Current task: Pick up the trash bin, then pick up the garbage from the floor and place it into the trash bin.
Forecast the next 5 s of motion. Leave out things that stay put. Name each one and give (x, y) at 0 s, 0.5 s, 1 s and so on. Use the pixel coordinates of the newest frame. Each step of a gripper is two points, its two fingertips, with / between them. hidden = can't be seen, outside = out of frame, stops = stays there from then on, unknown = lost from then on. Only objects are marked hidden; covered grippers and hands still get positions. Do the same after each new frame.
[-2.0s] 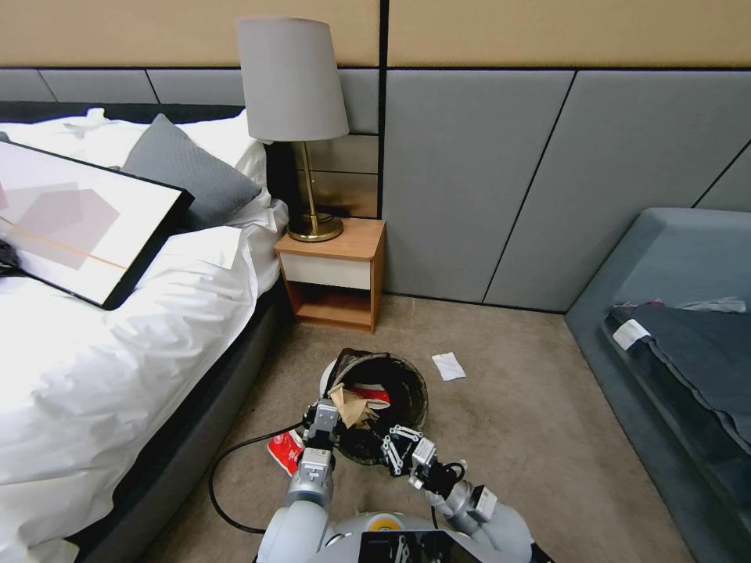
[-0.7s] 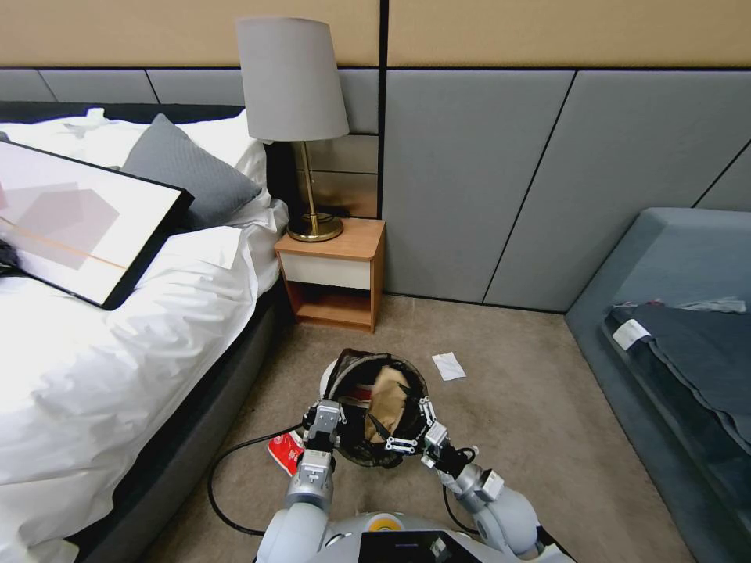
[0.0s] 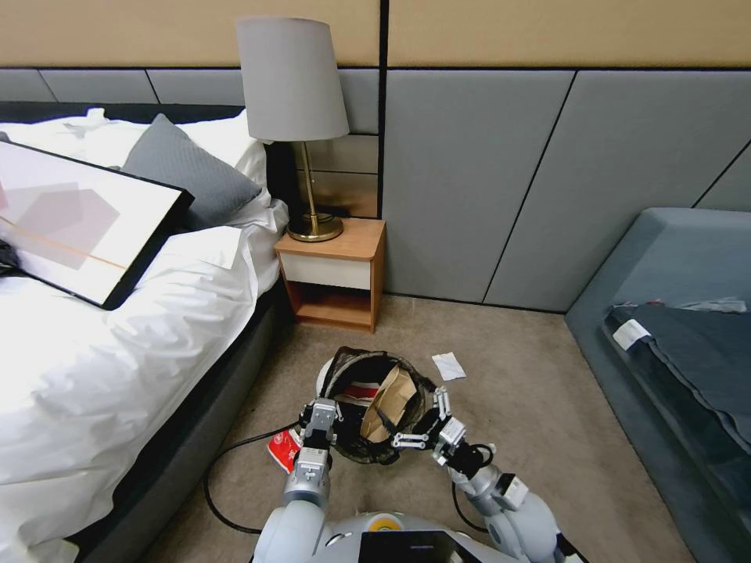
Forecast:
white tissue: (448, 366) (448, 366) (448, 366) (448, 366) (450, 377) stops
robot's right gripper: (417, 366)/(380, 401) (511, 343)/(459, 352) (514, 367)/(467, 372) (510, 369)/(464, 375) (510, 366)/(464, 372) (509, 363)/(464, 371) (511, 350)/(465, 357) (488, 338)/(450, 343) (470, 371)/(440, 374) (468, 384)/(440, 387) (467, 381)/(440, 383)

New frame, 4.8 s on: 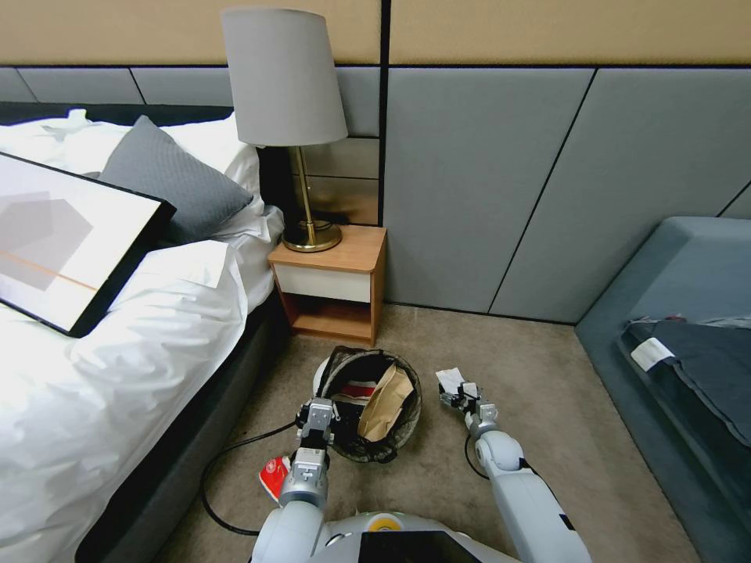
white tissue: (452, 382) (452, 382) (452, 382) (452, 382) (453, 381) (453, 380) (452, 377) (448, 362) (433, 341) (399, 362) (385, 393)
robot's right gripper: (467, 382)/(439, 385) (467, 382)/(440, 384) (472, 390)/(445, 391) (471, 389)/(445, 390) (467, 392)/(450, 392) (461, 392)/(458, 392) (460, 387)/(459, 387) (459, 372)/(459, 372) (447, 336)/(446, 336) (410, 372)/(410, 373) (399, 395)/(399, 395)

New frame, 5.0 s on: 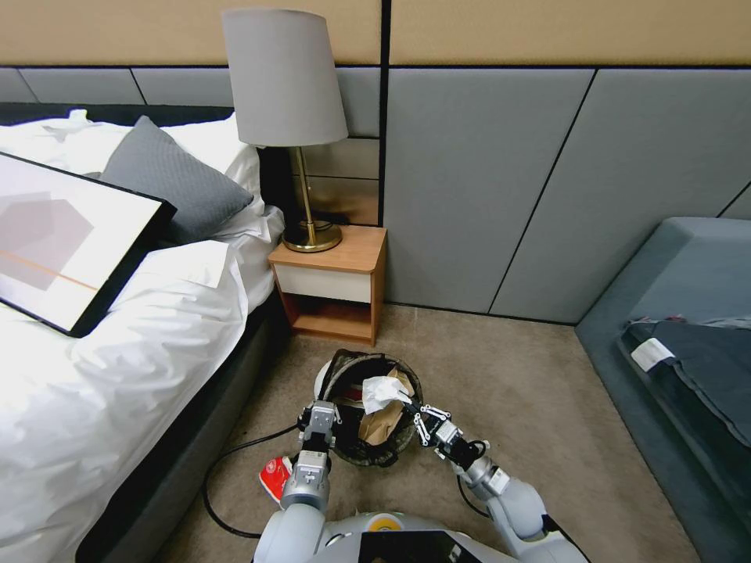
white tissue: (385, 393) (378, 391) (374, 391) (374, 393) (375, 396) stops
robot's right gripper: (399, 395)/(399, 395) (389, 392)/(389, 392) (384, 394)/(384, 394) (387, 391)/(376, 403) (402, 383)/(376, 411) (414, 377)/(385, 410) (421, 367)/(389, 402) (489, 351)/(443, 364) (504, 355)/(458, 364) stops

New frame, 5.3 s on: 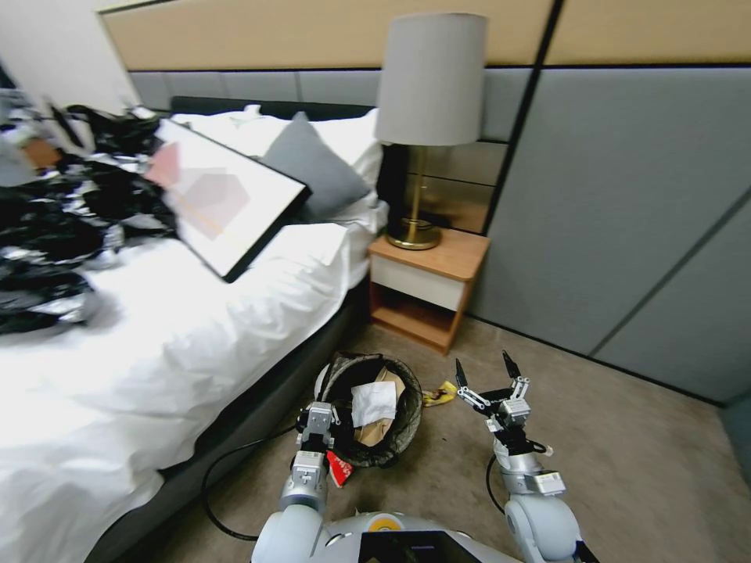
yellow snack wrapper: (437, 395) (452, 402) (467, 409) (482, 415) (482, 415) (482, 415) (482, 415) (482, 415) (482, 415) (483, 416) (489, 420)
robot's right gripper: (501, 353)/(456, 361) (499, 351)/(454, 360) (501, 348)/(455, 357) (508, 361)/(467, 360) (503, 397)/(467, 395) (504, 397)/(480, 419) (509, 402)/(493, 428) (501, 396)/(488, 422) (489, 395)/(477, 421) (474, 402)/(461, 427) (471, 412)/(461, 428)

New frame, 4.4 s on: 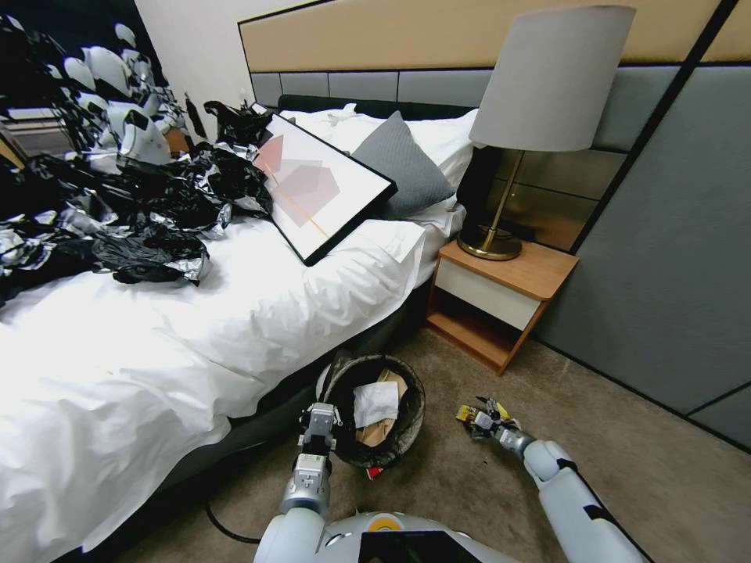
yellow snack wrapper: (482, 415) (488, 419) (494, 423) (496, 419) (488, 397) (442, 377) (382, 373) (351, 404) (365, 401) (377, 396) (384, 395)
robot's right gripper: (476, 400)/(463, 425) (471, 410)/(460, 428) (474, 416)/(471, 421) (474, 415)/(474, 416) (464, 384)/(463, 384) (435, 328)/(435, 328) (351, 367)/(351, 367) (334, 388)/(334, 388) (349, 389)/(349, 389) (363, 380)/(363, 381) (373, 376)/(361, 386)

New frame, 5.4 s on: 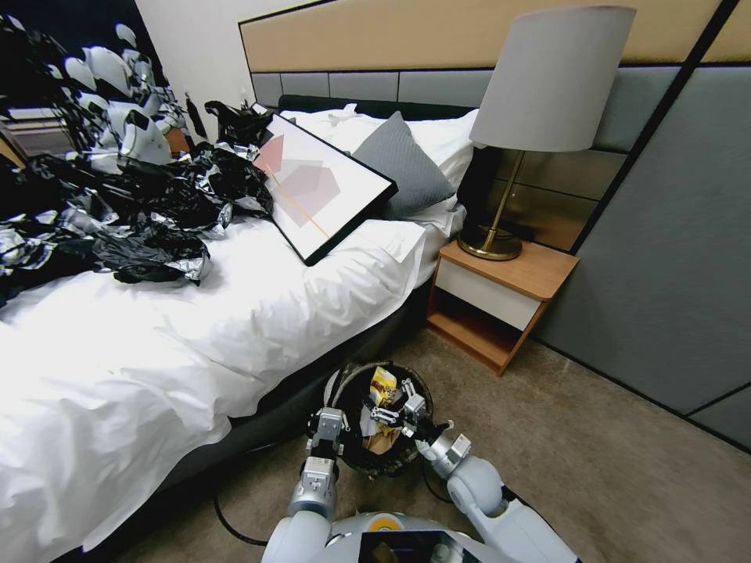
yellow snack wrapper: (383, 398) (388, 404) (387, 401) (386, 400) (387, 401) (387, 402) (390, 406) stops
robot's right gripper: (382, 372)/(359, 392) (396, 356)/(365, 383) (423, 328)/(386, 357) (473, 306)/(425, 325) (502, 334)/(455, 341) (504, 330)/(456, 337) (499, 326)/(452, 334) (497, 324)/(450, 333) stops

